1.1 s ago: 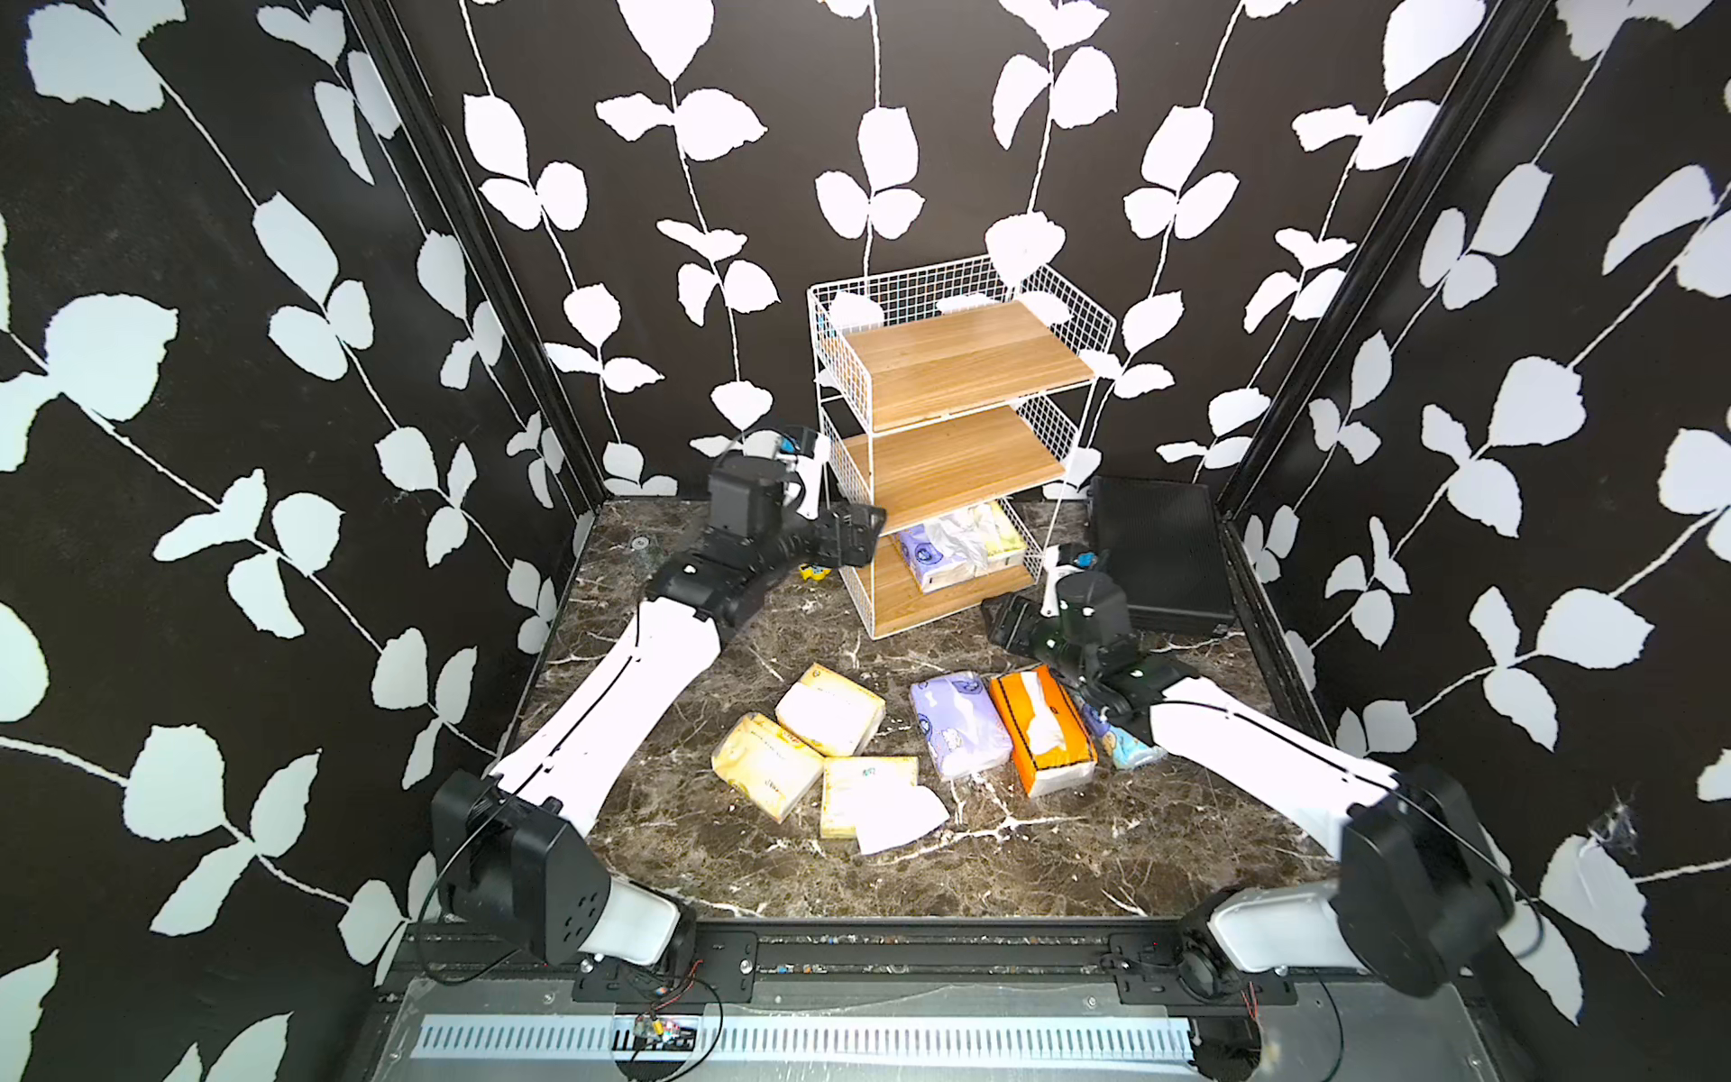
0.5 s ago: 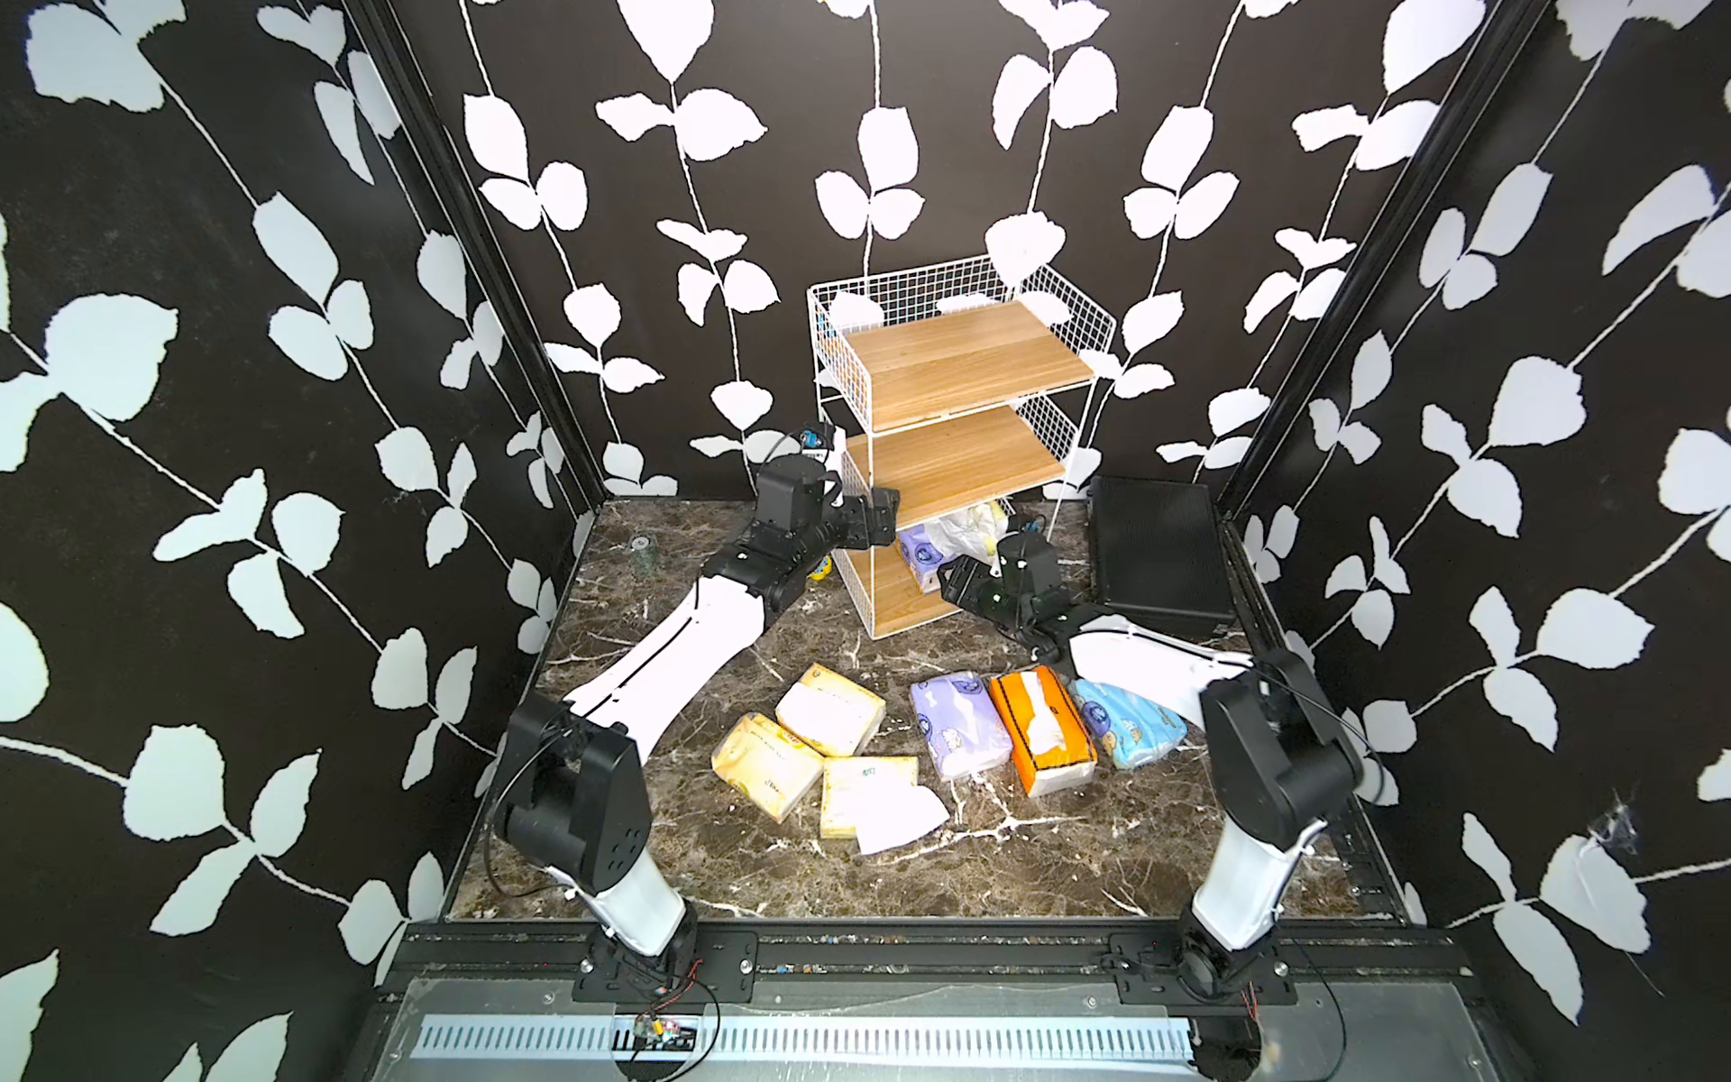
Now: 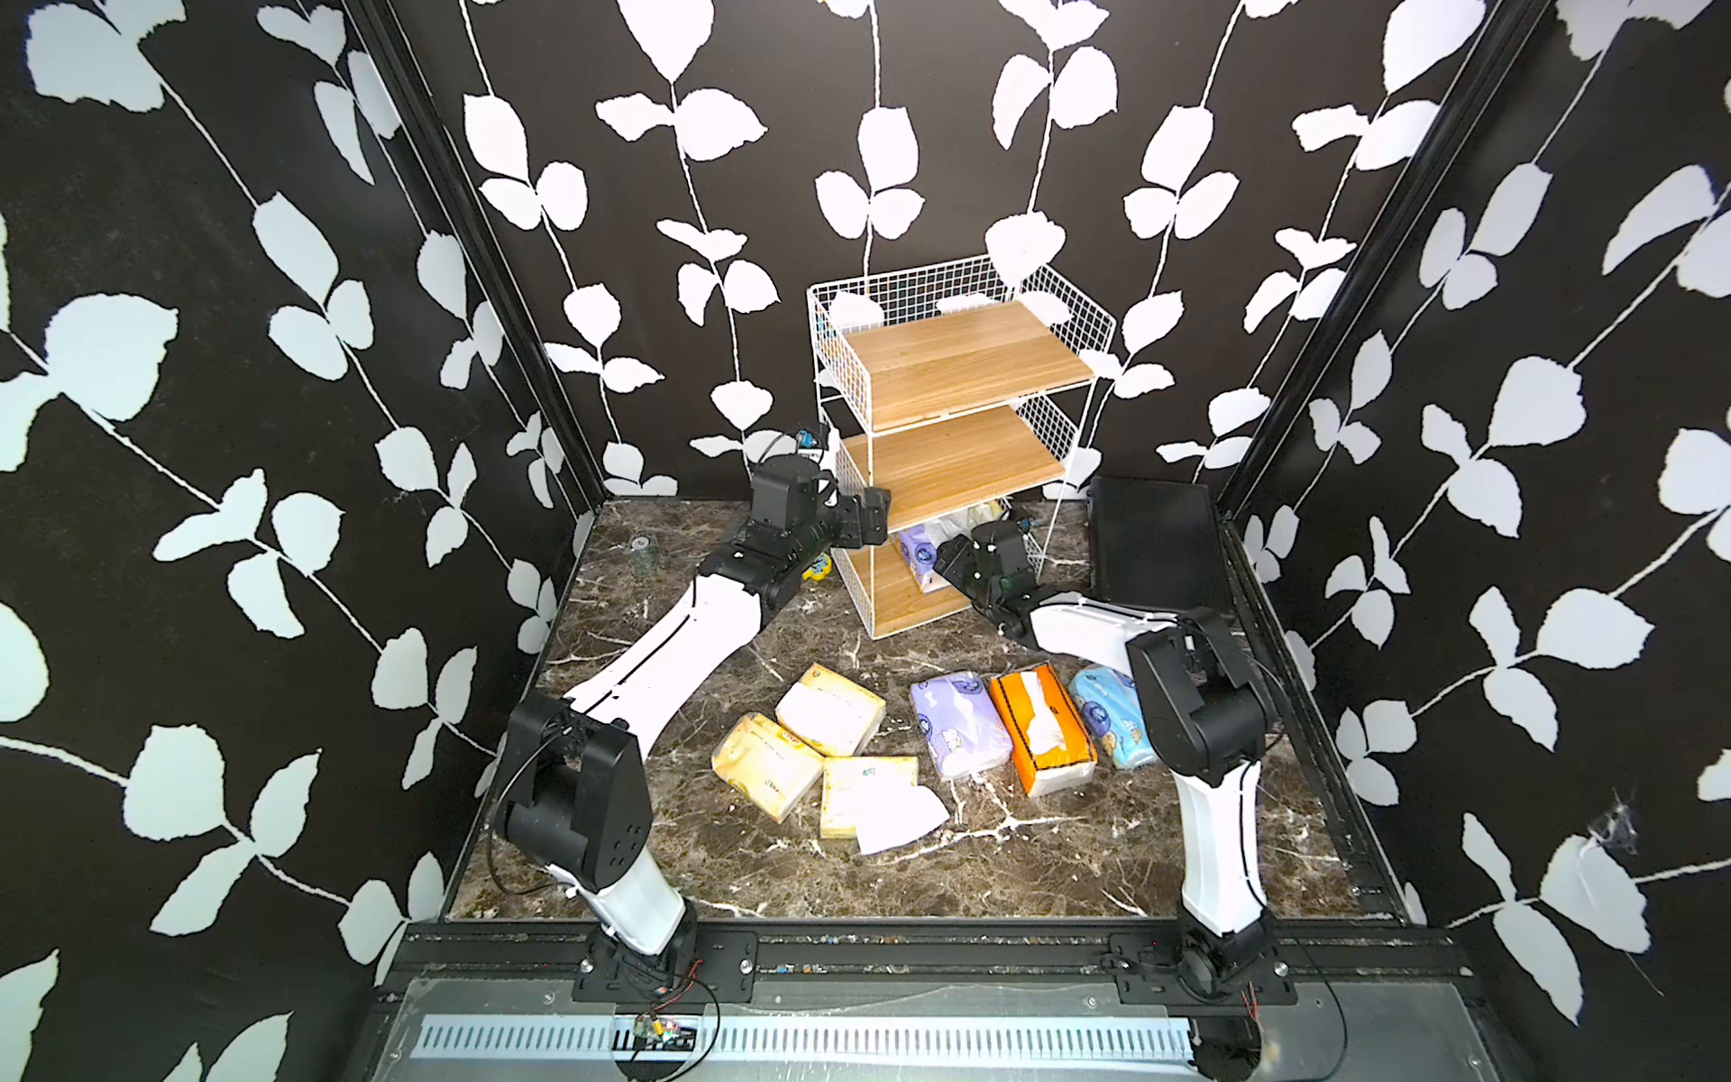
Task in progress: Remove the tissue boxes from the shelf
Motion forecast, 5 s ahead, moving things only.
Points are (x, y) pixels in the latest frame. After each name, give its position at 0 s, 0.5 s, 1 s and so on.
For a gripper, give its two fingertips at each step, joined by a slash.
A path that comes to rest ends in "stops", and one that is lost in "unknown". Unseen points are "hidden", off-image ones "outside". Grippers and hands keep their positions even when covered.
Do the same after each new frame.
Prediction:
purple and white tissue pack: (933, 549) (929, 546) (925, 544) (941, 578) (952, 627) (964, 658) stops
lavender tissue pack: (960, 725) (960, 725) (960, 725) (960, 725) (960, 734) (960, 760) stops
orange tissue box: (1041, 728) (1041, 728) (1041, 728) (1043, 731) (1054, 749) (1071, 768) stops
robot's right gripper: (940, 547)/(967, 568) (922, 555)/(949, 576) (935, 569)/(939, 572) (963, 618)/(966, 619) (981, 666)/(983, 667) (988, 697)/(1007, 697) (1004, 609)/(1043, 616) (983, 567)/(1007, 590) (974, 537)/(996, 562) (981, 556)/(986, 561) (986, 573)/(988, 574)

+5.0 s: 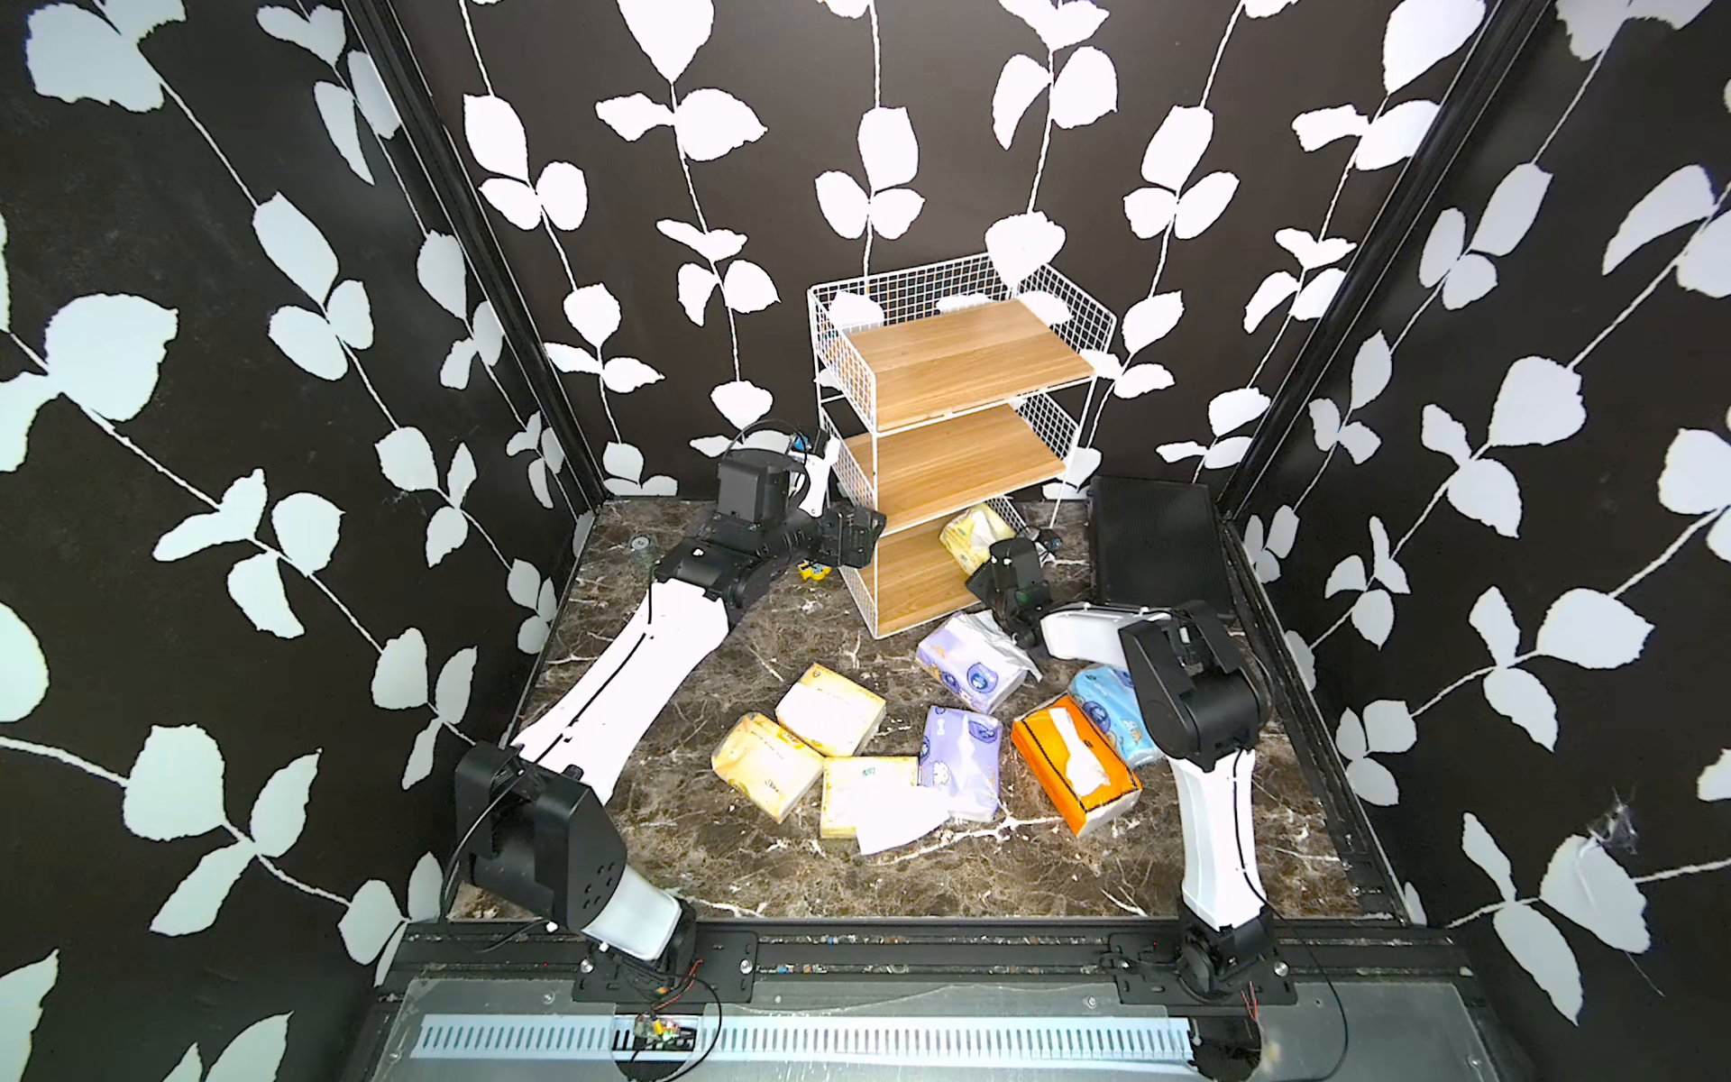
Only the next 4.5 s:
yellow tissue pack: (979, 541) (990, 590) (1028, 633) (1038, 640) stops
robot's left gripper: (820, 505)/(883, 520) (818, 507)/(882, 523) (820, 510)/(883, 526) (784, 511)/(853, 525) (708, 584)/(782, 590) (664, 636)/(735, 639) stops
robot's right gripper: (986, 573)/(988, 574) (1009, 628)/(1010, 629) (1049, 671)/(1051, 672) (1042, 628)/(1107, 645) (1160, 627)/(1240, 646) (1171, 661)/(1247, 679) (1154, 652)/(1226, 669) (1133, 656)/(1203, 665) stops

